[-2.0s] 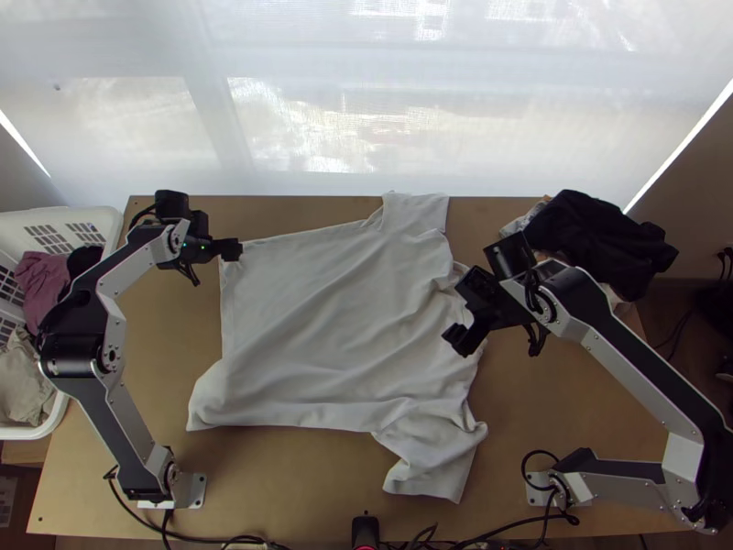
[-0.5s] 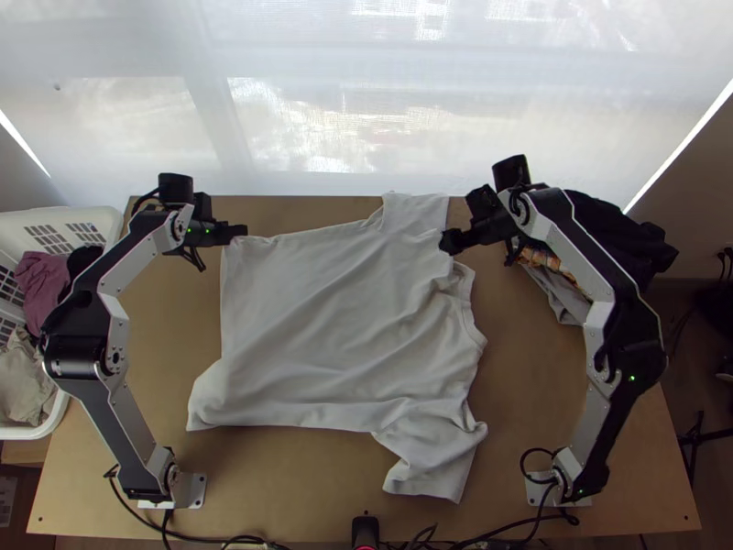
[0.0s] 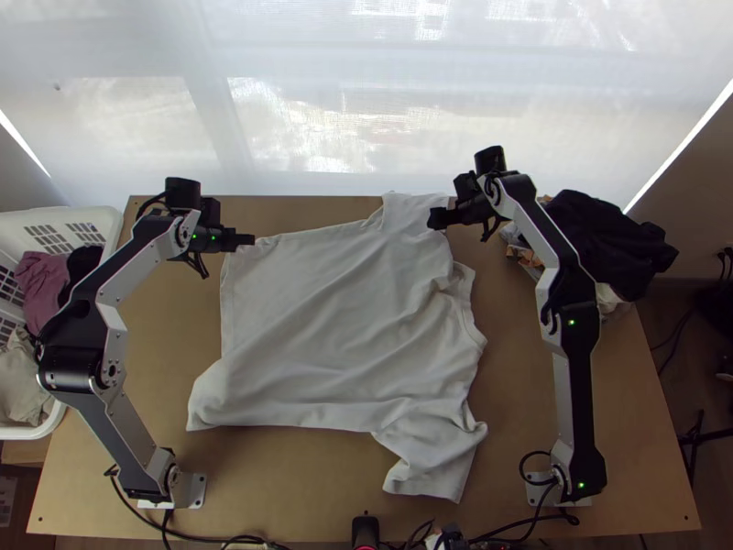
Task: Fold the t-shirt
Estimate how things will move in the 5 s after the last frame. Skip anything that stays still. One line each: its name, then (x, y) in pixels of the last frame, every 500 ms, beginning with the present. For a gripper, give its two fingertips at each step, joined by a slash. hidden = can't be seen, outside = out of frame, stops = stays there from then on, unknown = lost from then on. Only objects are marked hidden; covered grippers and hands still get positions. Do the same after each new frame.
robot's left gripper: (240, 242)/(240, 242) (242, 250)/(242, 250) (241, 252)/(241, 252) (240, 251)/(240, 251) (232, 245)/(232, 245) (225, 246)/(225, 246) (228, 245)/(228, 245) stops
robot's right gripper: (425, 223)/(453, 218) (424, 217)/(452, 211) (420, 219)/(441, 213) (425, 214)/(425, 214) (440, 194)/(440, 194) (434, 223)/(434, 223) (426, 297)/(429, 295) (426, 259)/(455, 250) (417, 235)/(443, 229) (427, 231)/(429, 231) (426, 226)/(426, 226)

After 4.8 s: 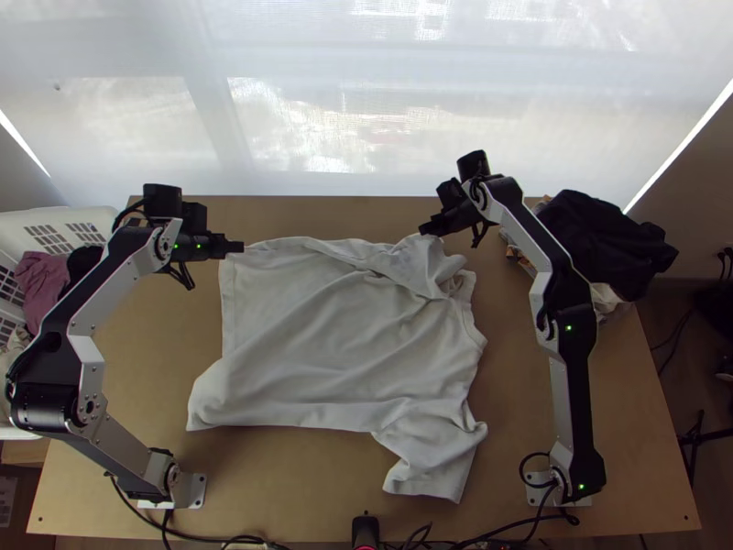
light grey t-shirt: (349, 345) (349, 345) (349, 345) (349, 345) (349, 342) (349, 339) (349, 336) (346, 330) (345, 330) (341, 327) (337, 320)
robot's left gripper: (232, 247)/(232, 247) (231, 247)/(231, 247) (230, 246)/(230, 246) (228, 246)/(228, 246) (228, 245)/(228, 245) (226, 237)/(226, 237) (224, 226)/(224, 226) (213, 214)/(213, 214) (207, 216)/(207, 216) (208, 200)/(208, 200) (205, 183)/(205, 183)
robot's right gripper: (427, 228)/(427, 228) (427, 229)/(428, 229) (421, 232)/(432, 229) (416, 233)/(424, 231) (421, 227)/(421, 227) (429, 200)/(429, 200) (432, 179)/(432, 179) (431, 170)/(431, 170) (432, 178)/(433, 178) (439, 185)/(439, 184) (445, 186)/(446, 186)

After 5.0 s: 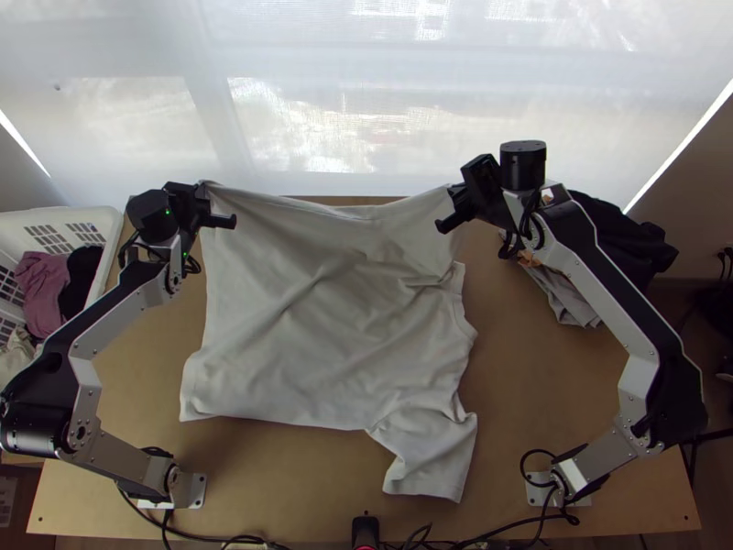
light grey t-shirt: (337, 320) (336, 322) (337, 332) (338, 340) (338, 347) (338, 350) stops
robot's left gripper: (205, 183)/(205, 183) (208, 192)/(208, 192) (209, 218)/(209, 218) (206, 238)/(206, 238) (210, 259)/(210, 259) (214, 277)/(214, 277) (212, 296)/(212, 296) (208, 309)/(208, 309) (201, 311)/(201, 311) (202, 321)/(225, 324) (182, 370)/(209, 372)
robot's right gripper: (445, 186)/(446, 186) (441, 190)/(442, 190) (441, 217)/(442, 217) (449, 243)/(450, 243) (444, 273)/(444, 272) (437, 312)/(437, 311) (442, 332)/(442, 332) (438, 344)/(439, 344) (431, 350)/(431, 349) (409, 357)/(432, 325) (426, 332)/(457, 302)

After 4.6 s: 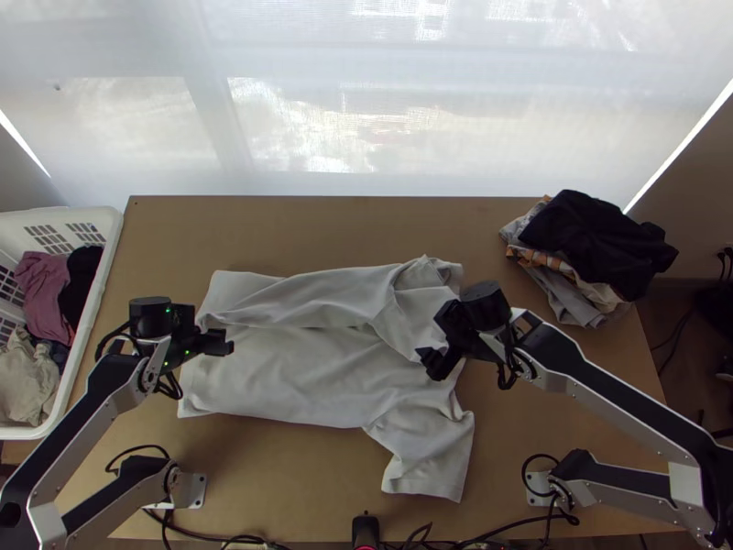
robot's left gripper: (203, 331)/(228, 334) (176, 373)/(205, 375) (168, 395)/(197, 396) (181, 400)/(199, 400) (192, 398)/(192, 398) (191, 394)/(191, 394) (191, 390)/(191, 390) (191, 395)/(191, 395) (191, 395)/(191, 395) (189, 390)/(189, 390) (186, 378)/(186, 378)
robot's right gripper: (412, 351)/(437, 318) (428, 331)/(459, 302) (428, 332)/(459, 302) (431, 343)/(461, 310) (436, 358)/(465, 321) (450, 442)/(461, 392) (456, 483)/(455, 431) (457, 510)/(447, 458) (448, 508)/(435, 462) (428, 469)/(427, 467) (429, 410)/(429, 410)

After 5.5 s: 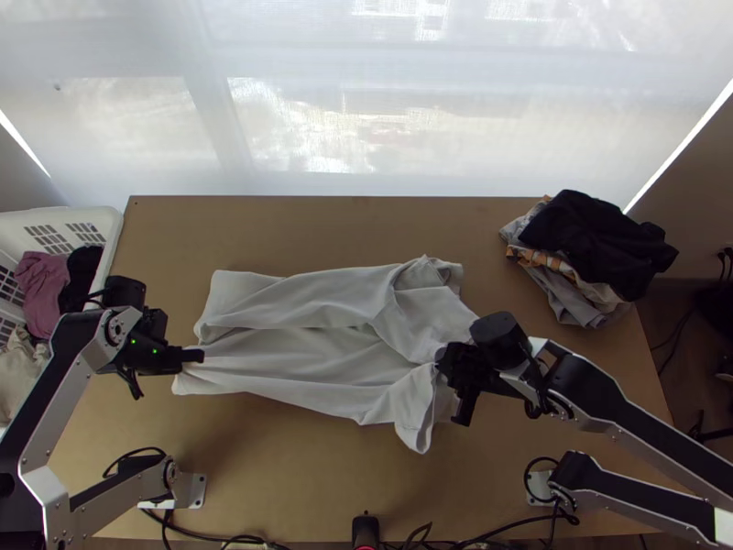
light grey t-shirt: (339, 343) (337, 327) (336, 319) (339, 313) (342, 308) stops
robot's left gripper: (181, 371)/(181, 371) (172, 349)/(172, 349) (182, 313)/(182, 313) (187, 280)/(187, 280) (196, 258)/(196, 258) (211, 257)/(211, 257) (212, 273)/(234, 277) (193, 293)/(224, 297) (201, 295)/(232, 299) (208, 298)/(237, 301) (226, 298)/(228, 298)
robot's right gripper: (433, 366)/(433, 366) (445, 315)/(445, 314) (457, 277)/(458, 276) (463, 246)/(463, 245) (468, 224)/(468, 224) (466, 228)/(466, 228) (452, 259)/(475, 238) (423, 256)/(453, 227) (396, 314)/(419, 280) (391, 333)/(412, 301) (391, 333)/(412, 302)

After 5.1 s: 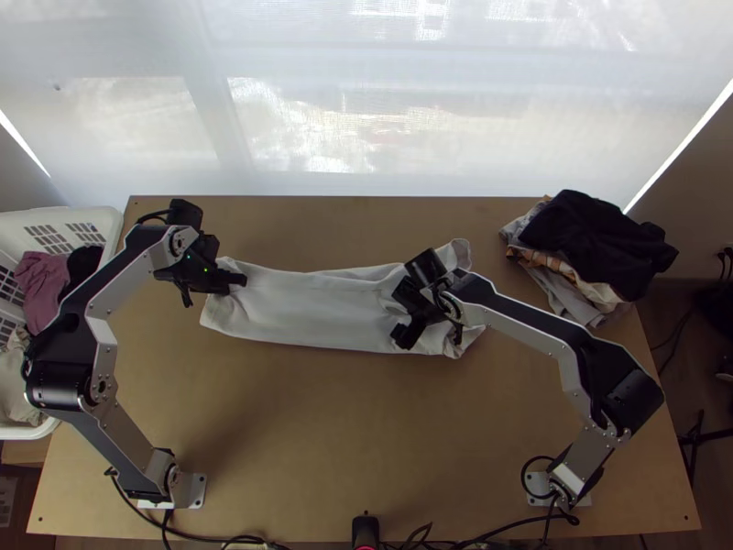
light grey t-shirt: (346, 305) (346, 297) (345, 302) (344, 305) (344, 305) (345, 305) (351, 300) (365, 295) (382, 292) (398, 294) (409, 300)
robot's left gripper: (227, 293)/(228, 293) (235, 261)/(237, 261) (227, 280)/(229, 280) (195, 301)/(220, 301) (202, 309)/(228, 309) (229, 314)/(237, 314) (246, 277)/(249, 276) (290, 254)/(294, 255) (338, 251)/(341, 252) (379, 250)/(382, 251) (426, 275)/(429, 276)
robot's right gripper: (392, 333)/(412, 303) (393, 335)/(414, 305) (392, 331)/(414, 302) (389, 327)/(411, 297) (388, 326)/(410, 296) (389, 326)/(411, 296) (389, 330)/(410, 300) (388, 333)/(409, 303) (397, 320)/(419, 290) (443, 278)/(476, 249) (479, 274)/(518, 247)

